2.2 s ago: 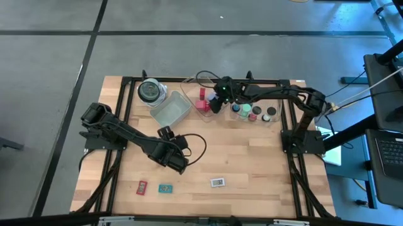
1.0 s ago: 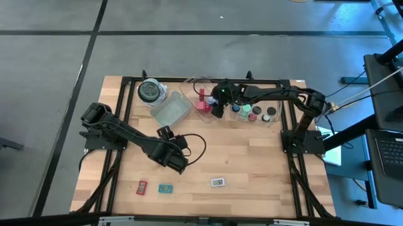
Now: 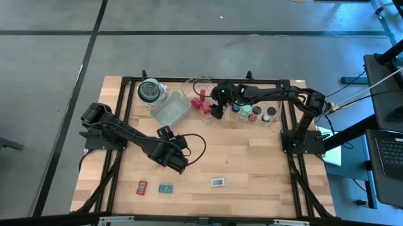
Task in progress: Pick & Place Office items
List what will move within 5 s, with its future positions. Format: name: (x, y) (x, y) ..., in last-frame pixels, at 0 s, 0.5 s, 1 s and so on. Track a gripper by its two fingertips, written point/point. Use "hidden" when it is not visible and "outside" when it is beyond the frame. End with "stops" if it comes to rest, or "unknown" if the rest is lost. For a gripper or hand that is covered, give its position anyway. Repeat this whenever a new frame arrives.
white eraser: (218, 183) (218, 183) (218, 183) (218, 183) (218, 183) (217, 183) (216, 182) (216, 180) (207, 156) hidden hidden
robot's left gripper: (176, 137)/(180, 147) (176, 138)/(181, 148) (201, 150)/(203, 162) (213, 160)/(214, 171) (219, 171)/(219, 185) (218, 175)/(218, 190) (214, 174)/(215, 186) (214, 177)/(214, 184) (204, 154)/(206, 160) (179, 114)/(183, 120) (164, 107)/(169, 112)
robot's right gripper: (209, 106)/(212, 98) (217, 101)/(221, 93) (232, 115)/(236, 107) (238, 125)/(242, 116) (240, 128)/(244, 119) (240, 131)/(244, 122) (239, 131)/(244, 122) (240, 131)/(244, 122) (243, 133)/(246, 123) (243, 130)/(246, 120) (243, 126)/(246, 116)

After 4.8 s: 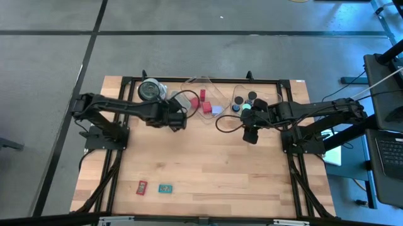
teal eraser: (165, 188) (165, 188) (165, 188) (165, 188) (165, 188) (165, 188) hidden hidden hidden hidden (185, 164)
robot's left gripper: (169, 107)/(174, 112) (164, 114)/(168, 119) (165, 116)/(168, 121) (164, 116)/(169, 121) (171, 114)/(177, 121) (173, 154)/(174, 164) (169, 184)/(168, 195) (166, 185)/(165, 195) (166, 186)/(165, 194) (172, 185)/(171, 191) (186, 162)/(185, 169)
robot's right gripper: (243, 127)/(246, 117) (242, 125)/(246, 114) (240, 119)/(244, 109) stops

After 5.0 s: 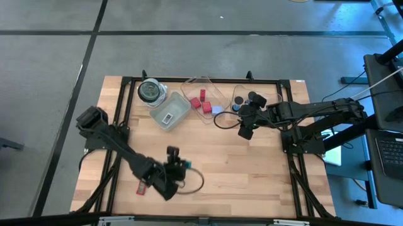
teal eraser: (185, 164) (185, 130) hidden hidden hidden (166, 116) stops
robot's left gripper: (186, 162)/(185, 169) (184, 128)/(185, 134) (177, 108)/(180, 113) (174, 102)/(177, 107) (166, 109)/(169, 113) (166, 113)/(170, 116) (165, 113)/(170, 117) (165, 113)/(170, 117) (174, 116)/(180, 121) (176, 148)/(179, 154) (149, 178)/(157, 180)

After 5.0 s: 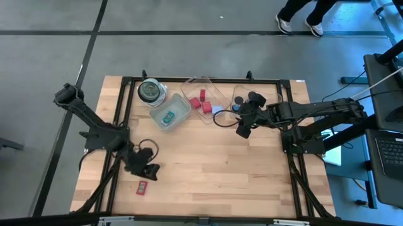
red eraser: (142, 188) (142, 188) (142, 188) (143, 187) (148, 184) (166, 151) (171, 121) hidden hidden hidden hidden
robot's left gripper: (149, 178)/(157, 180) (136, 181)/(146, 183) (137, 183)/(147, 185) (138, 182)/(145, 184) (146, 178)/(152, 180) (167, 147)/(172, 151) (171, 117)/(177, 120) (168, 105)/(174, 107) (167, 106)/(172, 108) (168, 109)/(174, 112) (169, 110)/(175, 113)

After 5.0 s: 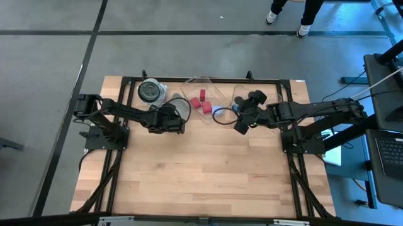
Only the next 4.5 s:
robot's left gripper: (169, 110)/(175, 113) (168, 110)/(176, 114) (178, 106)/(185, 113) (150, 91)/(157, 98) (131, 92)/(137, 98) (141, 106)/(145, 112) (155, 129)/(153, 139) (158, 132)/(156, 142) (160, 131)/(159, 140) (160, 132)/(160, 141)
robot's right gripper: (235, 112)/(241, 102) (235, 112)/(241, 102) (236, 109)/(243, 100) (237, 112)/(242, 102) (235, 119)/(240, 109) (234, 127)/(238, 117) (233, 128)/(236, 118) (227, 140)/(229, 130) (227, 147)/(227, 137) (239, 140)/(239, 130)

